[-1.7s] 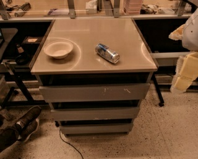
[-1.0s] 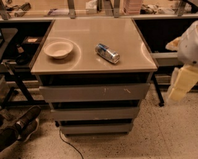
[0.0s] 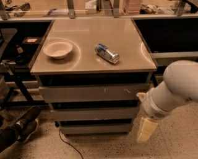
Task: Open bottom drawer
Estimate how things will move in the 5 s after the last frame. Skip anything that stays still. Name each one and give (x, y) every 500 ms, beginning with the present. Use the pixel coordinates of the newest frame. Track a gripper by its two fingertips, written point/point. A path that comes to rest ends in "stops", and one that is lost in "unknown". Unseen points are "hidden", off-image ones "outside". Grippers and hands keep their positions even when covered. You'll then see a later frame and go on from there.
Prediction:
robot gripper with yellow fingers: (137, 94)/(140, 142) (131, 105)/(135, 150) (127, 111)/(130, 153) (124, 115)/(126, 154) (120, 118)/(122, 154) (120, 120)/(121, 155) (119, 123)/(120, 156) (119, 128)/(117, 158) (118, 130)/(116, 158) (118, 131)/(114, 157) (117, 128)/(113, 154)

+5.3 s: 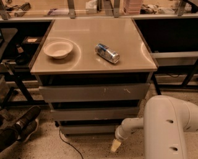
gray drawer: (96, 127) (96, 127) (96, 127) (96, 127) (96, 127) (96, 127) (96, 127) (96, 129) (96, 130) (96, 132) (96, 134)
robot gripper with yellow fingers: (116, 126)/(113, 151) (116, 125)/(112, 150) (117, 124)/(111, 148) (117, 123)/(111, 147) (116, 122)/(110, 146) (116, 122)/(110, 145) (114, 124)/(109, 147) (115, 127)/(110, 149) (116, 130)/(110, 152) (117, 133)/(112, 155) (119, 137)/(114, 158)

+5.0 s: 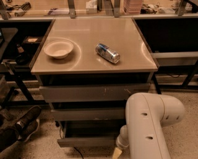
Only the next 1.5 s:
gray drawer: (96, 134) (96, 140) stops
robot gripper with yellow fingers: (119, 137)/(114, 158) (122, 139)/(117, 158) (122, 142)/(118, 158) (123, 145)/(119, 158)

